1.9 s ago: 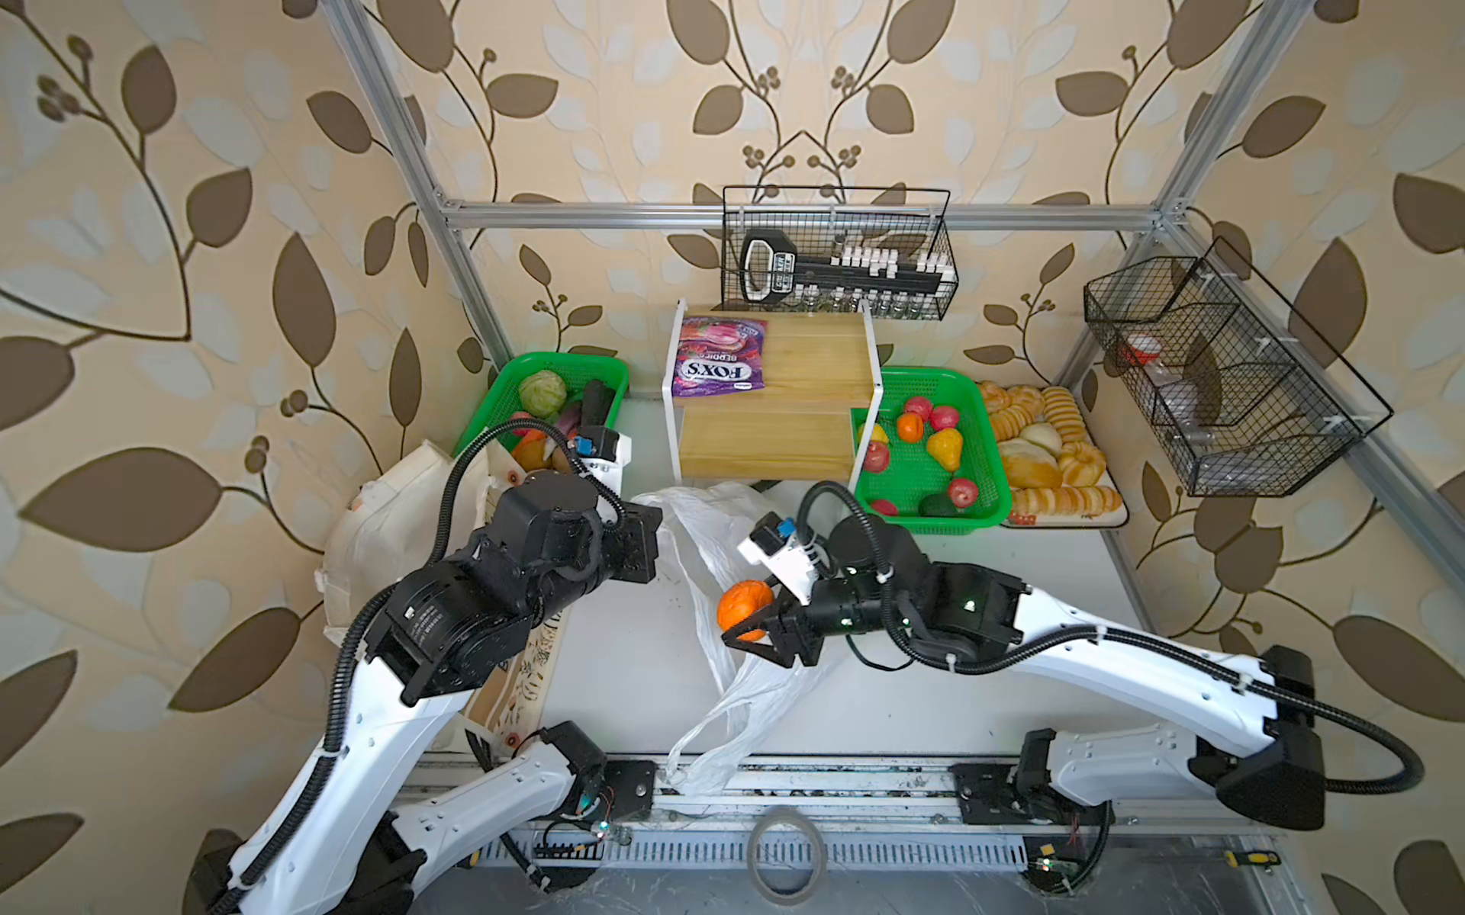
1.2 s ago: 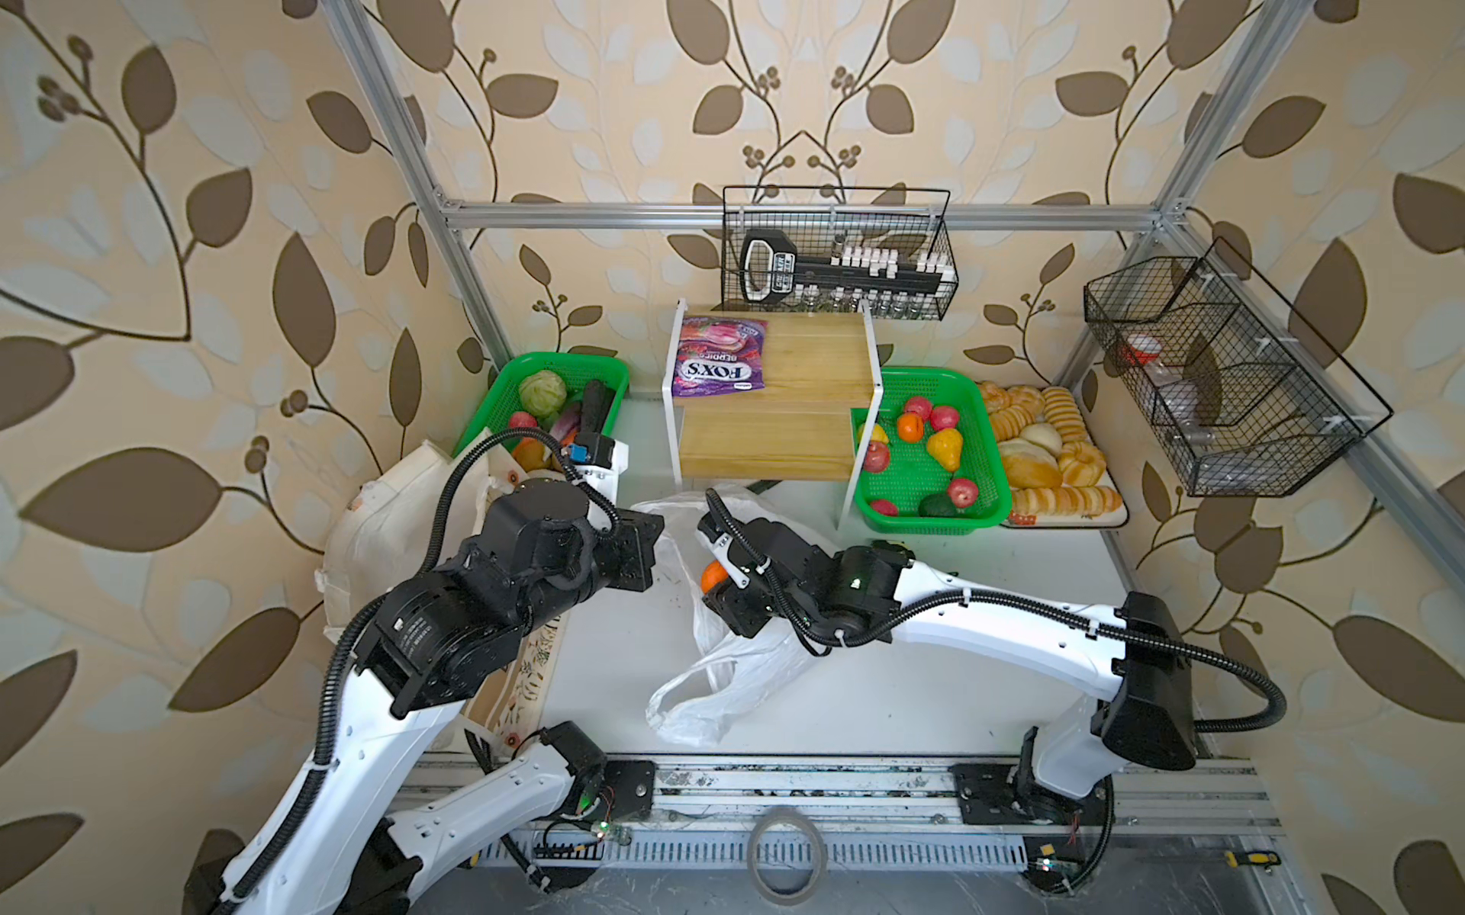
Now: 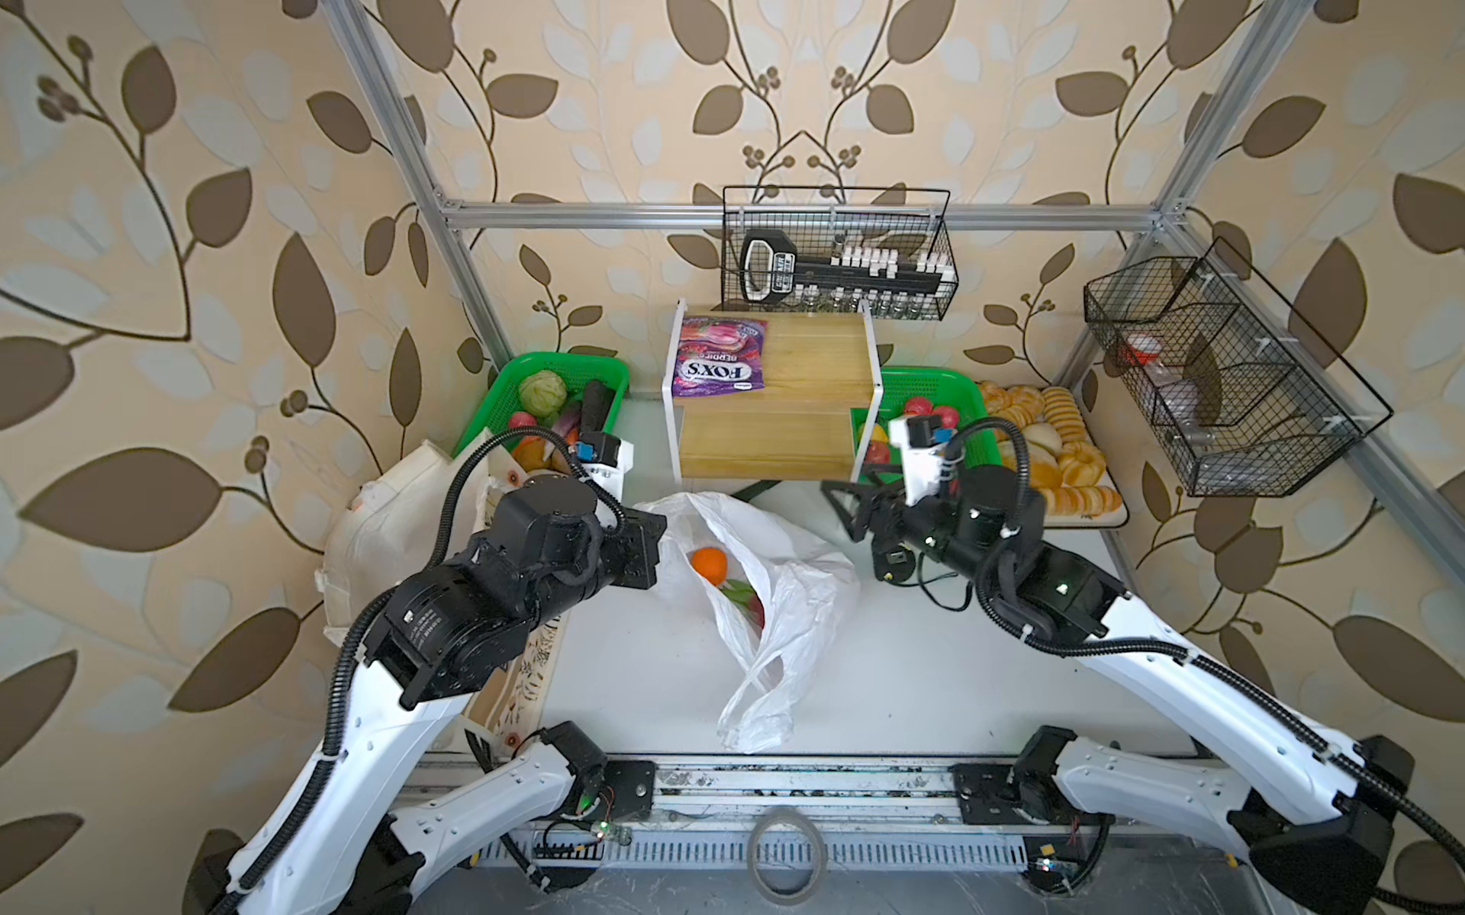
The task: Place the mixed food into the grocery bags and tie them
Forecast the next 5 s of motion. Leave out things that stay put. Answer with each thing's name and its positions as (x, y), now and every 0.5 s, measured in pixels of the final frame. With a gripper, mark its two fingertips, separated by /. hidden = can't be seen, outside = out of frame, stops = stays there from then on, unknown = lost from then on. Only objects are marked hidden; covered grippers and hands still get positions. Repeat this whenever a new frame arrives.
yellow pear: hidden (943, 448) (943, 448) (943, 451) (941, 453) (944, 450) (931, 451) (890, 464) (739, 586) (710, 595) (718, 589)
robot's right gripper: (822, 486)/(860, 471) (926, 471)/(962, 481) (921, 430)/(960, 437) (933, 432)/(971, 440) (924, 432)/(959, 439) (927, 440)/(953, 446) (942, 404)/(970, 413) (873, 463)/(896, 460) (725, 599)/(742, 574) (692, 606)/(714, 584) (693, 593)/(734, 567)

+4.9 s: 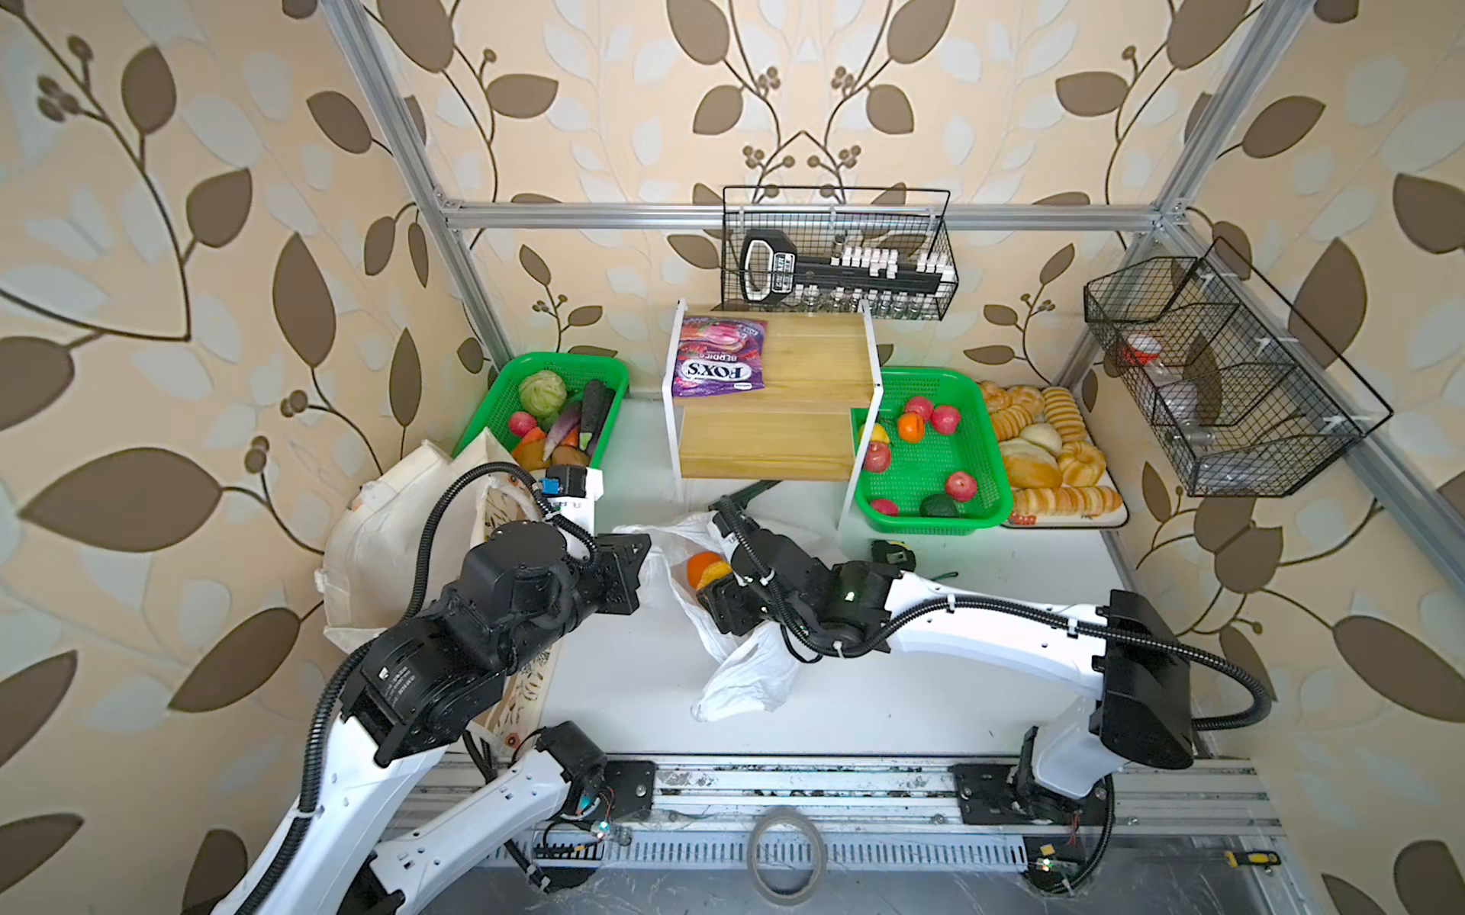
red apple: (874, 457) (874, 457) (874, 457) (874, 457) (874, 457) (874, 457) (885, 462) (893, 469) (744, 581) (721, 568) hidden
robot's left gripper: (649, 540)/(650, 540) (648, 540)/(649, 540) (645, 539)/(646, 539) (638, 537)/(640, 537) (674, 513)/(675, 513) (694, 504)/(696, 504) (679, 508)/(681, 508) (664, 512)/(665, 512) (667, 522)/(668, 522) stops
robot's right gripper: (699, 596)/(736, 574) (708, 579)/(751, 542) (895, 459)/(939, 467) (923, 488)/(961, 502) (864, 440)/(896, 452) (864, 454)/(890, 461) (875, 460)/(898, 466) (883, 472)/(904, 472) (740, 599)/(757, 574) (712, 583)/(736, 559) (693, 578)/(730, 543)

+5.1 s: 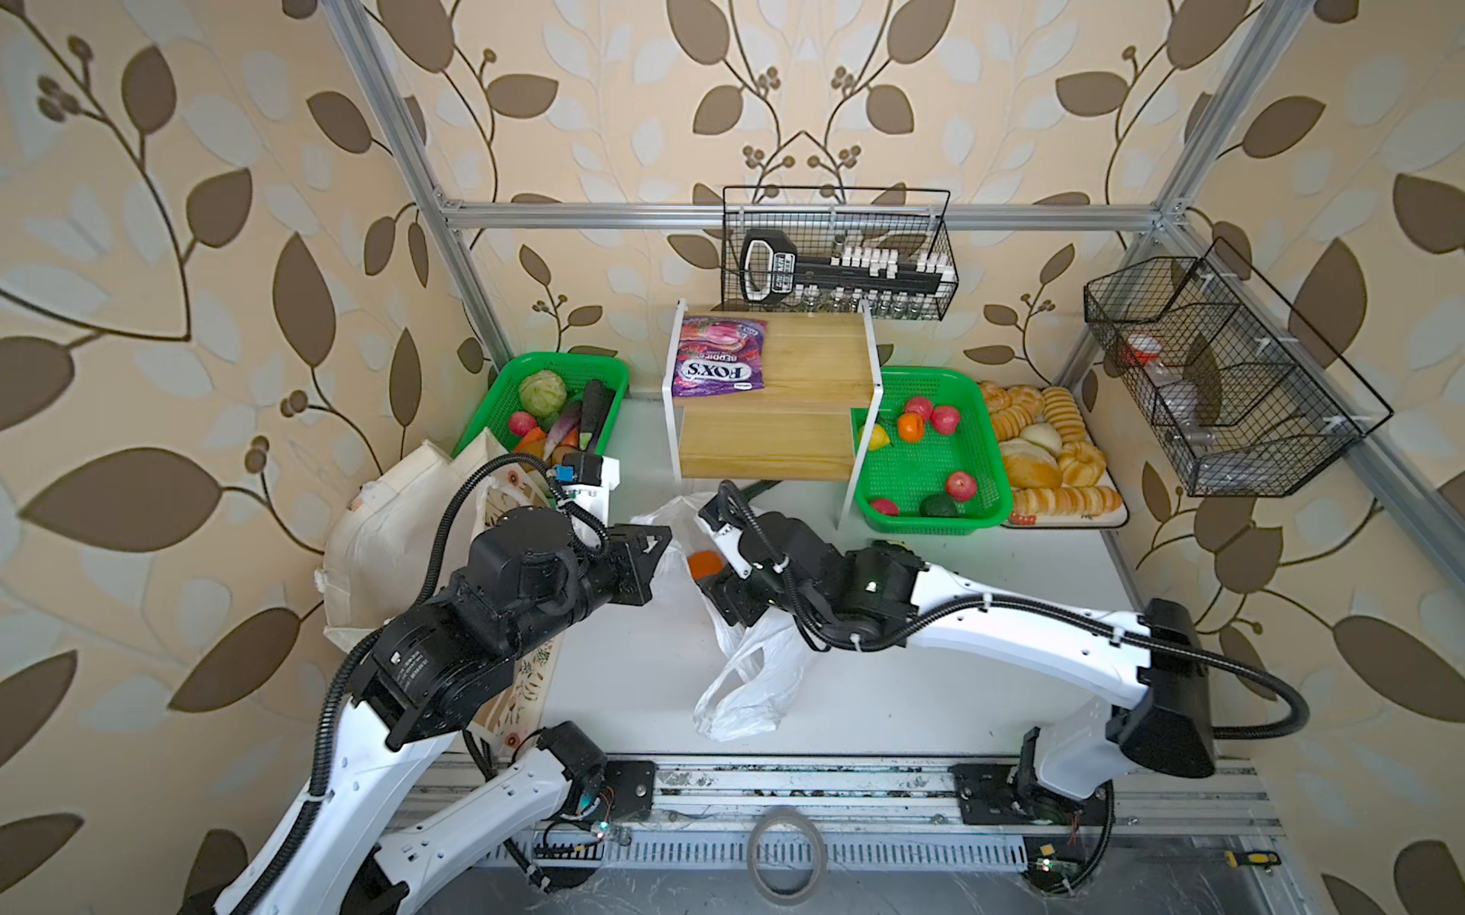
robot's left gripper: (669, 533)/(671, 533) (667, 531)/(669, 531) (666, 530)/(668, 530) (670, 529)/(672, 529) (670, 529)/(672, 529) (669, 522)/(671, 522) (640, 494)/(684, 496) (638, 447)/(694, 455) (766, 448)/(803, 461) (827, 462)/(855, 478) (838, 467)/(839, 468)
robot's right gripper: (698, 583)/(735, 546) (762, 639)/(776, 578) (807, 705)/(799, 639) (790, 742)/(772, 678) (761, 726)/(749, 679) (772, 641)/(773, 638) (844, 519)/(845, 518) (853, 514)/(854, 514) (862, 507)/(863, 507) (857, 509)/(859, 509) (847, 527)/(854, 522)

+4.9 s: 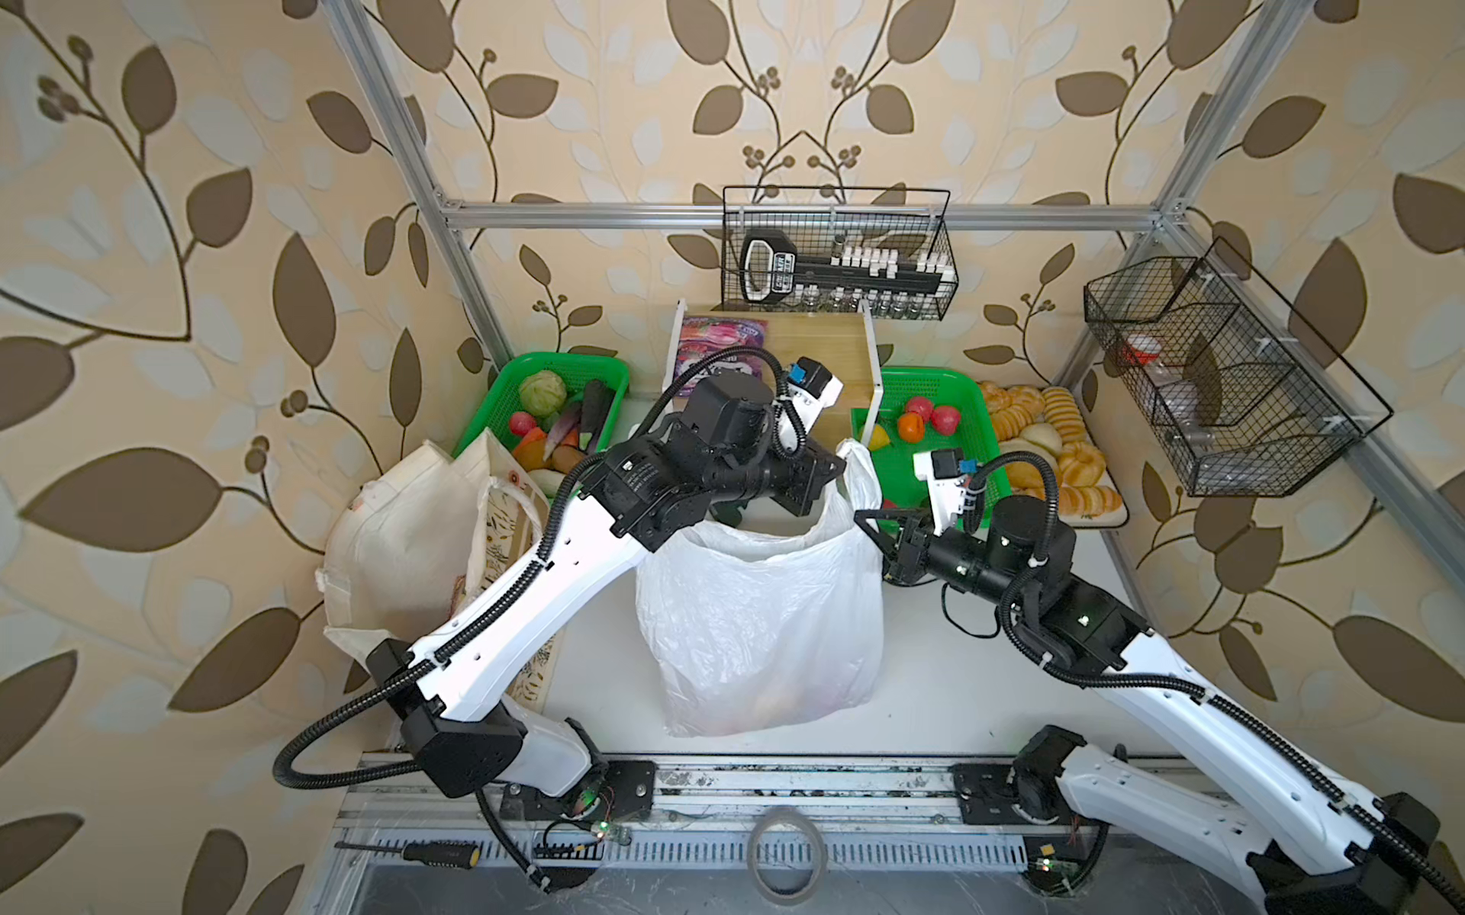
white plastic bag: (762, 611) (749, 617) (733, 625) (735, 626) (735, 625) (735, 627) (735, 629) (739, 641) (749, 644) (759, 630) (774, 604)
robot's left gripper: (842, 465)/(843, 466) (817, 479)/(818, 481) (823, 485)/(824, 486) (833, 476)/(834, 478) (806, 444)/(842, 465) (828, 460)/(862, 475) (845, 461)/(846, 462) (855, 496)/(856, 497) (884, 506)/(885, 508) (897, 491)/(897, 493) (871, 454)/(902, 492)
robot's right gripper: (855, 516)/(857, 515) (850, 532)/(859, 505) (817, 538)/(809, 501) (808, 533)/(804, 519) (813, 520)/(814, 518) (814, 511)/(815, 509) (814, 552)/(820, 527) (854, 550)/(845, 505) (832, 552)/(821, 526) (847, 550)/(841, 534) (845, 523)/(845, 521)

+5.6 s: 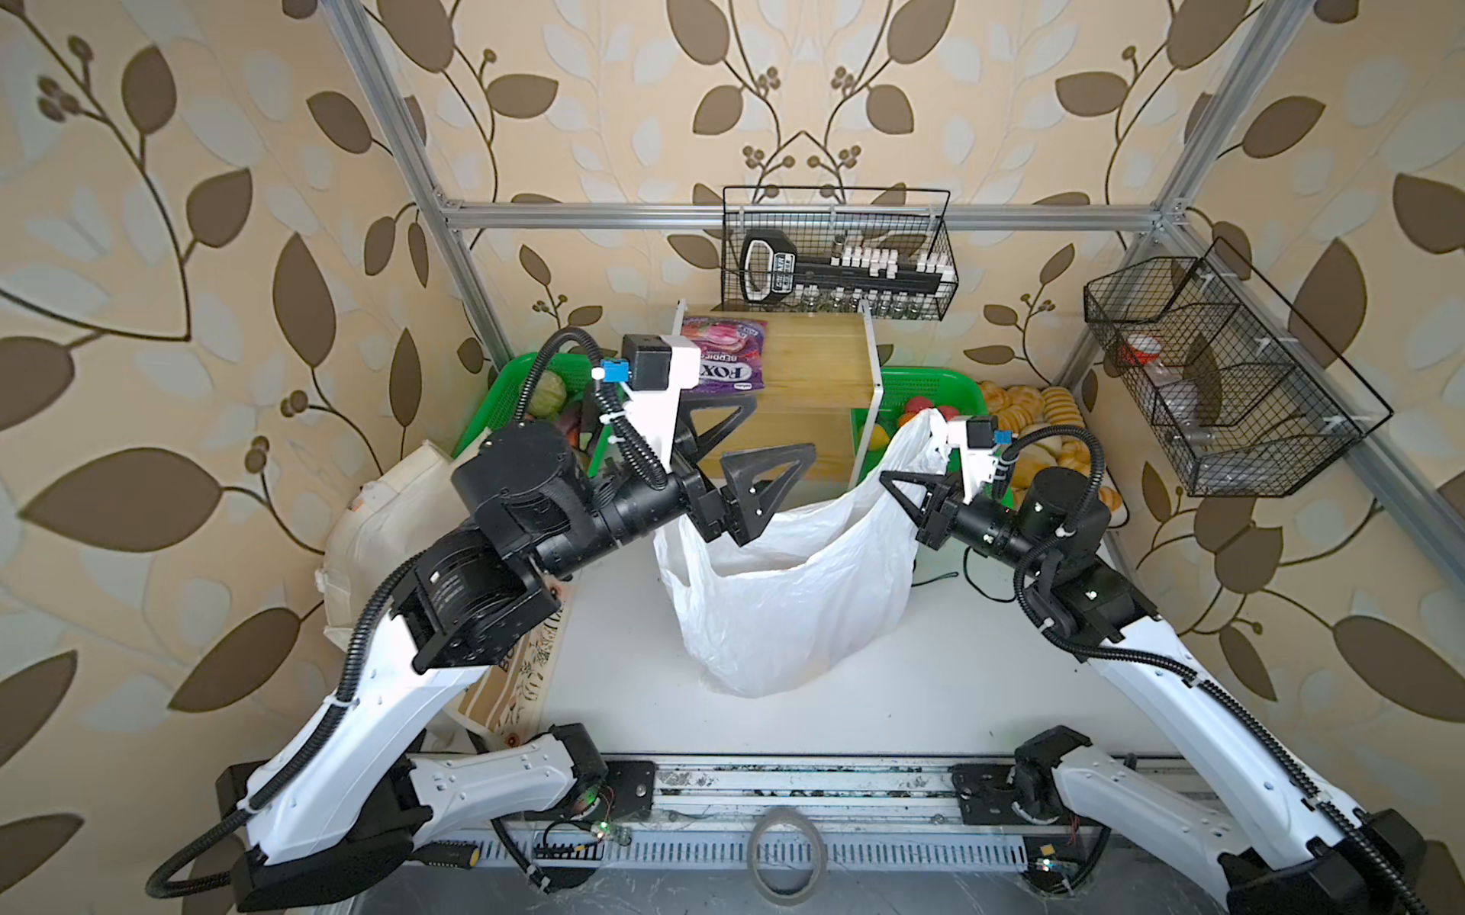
white plastic bag: (792, 572) (807, 559) (813, 557) (813, 558) (812, 558) (806, 562) (793, 592) (789, 614) stops
robot's left gripper: (756, 402)/(811, 450) (640, 499)/(707, 533) (649, 497)/(711, 527) (691, 484)/(736, 518) (708, 490)/(733, 508) (716, 490)/(716, 491) (720, 519)/(721, 520) (777, 562)/(777, 563) (787, 554)/(787, 556) (791, 557)/(792, 559) (810, 565)/(810, 567)
robot's right gripper: (881, 476)/(883, 475) (903, 476)/(904, 476) (902, 478)/(903, 478) (903, 480)/(904, 480) (899, 483)/(900, 483) (883, 502)/(884, 502) (857, 520)/(857, 519) (818, 525)/(819, 525) (838, 541)/(843, 535) stops

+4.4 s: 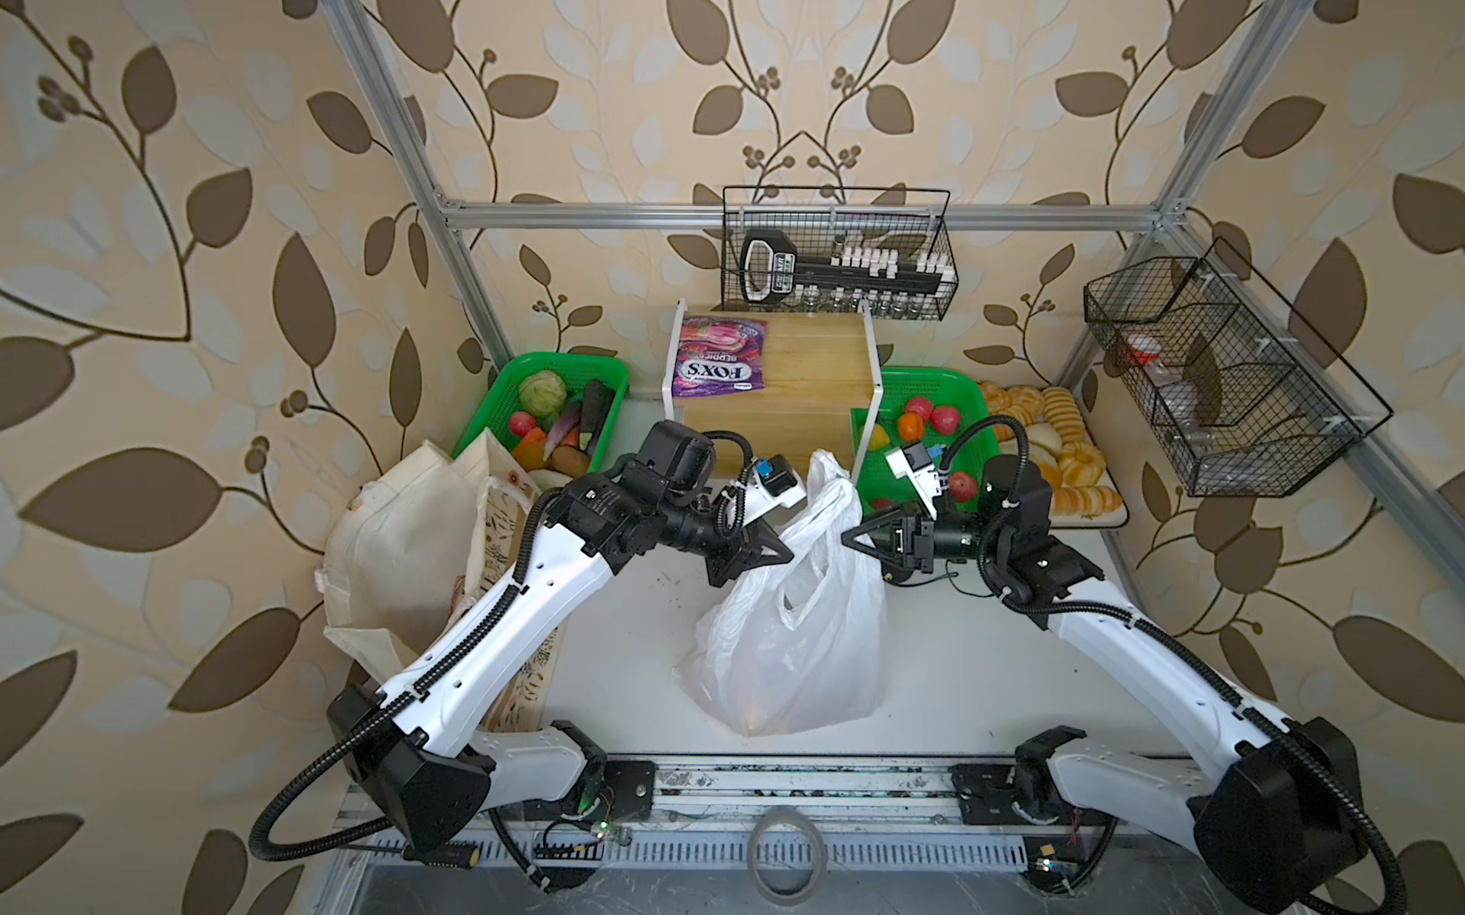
robot's left gripper: (791, 557)/(791, 558) (810, 561)/(810, 563) (808, 565)/(809, 566) (817, 563)/(817, 564) (820, 566)/(820, 568) (823, 564)/(823, 565) (823, 563)/(823, 565) (810, 536)/(821, 572) (792, 456)/(843, 479) (823, 469)/(840, 472) (828, 487)/(829, 488)
robot's right gripper: (843, 539)/(843, 531) (832, 541)/(832, 540) (840, 571)/(837, 550) (832, 571)/(828, 545) (830, 560)/(826, 537) (826, 554)/(823, 538) (825, 546)/(823, 535) (824, 537)/(824, 536) (821, 544)/(821, 543) (822, 546)/(822, 545) (822, 533)/(823, 532)

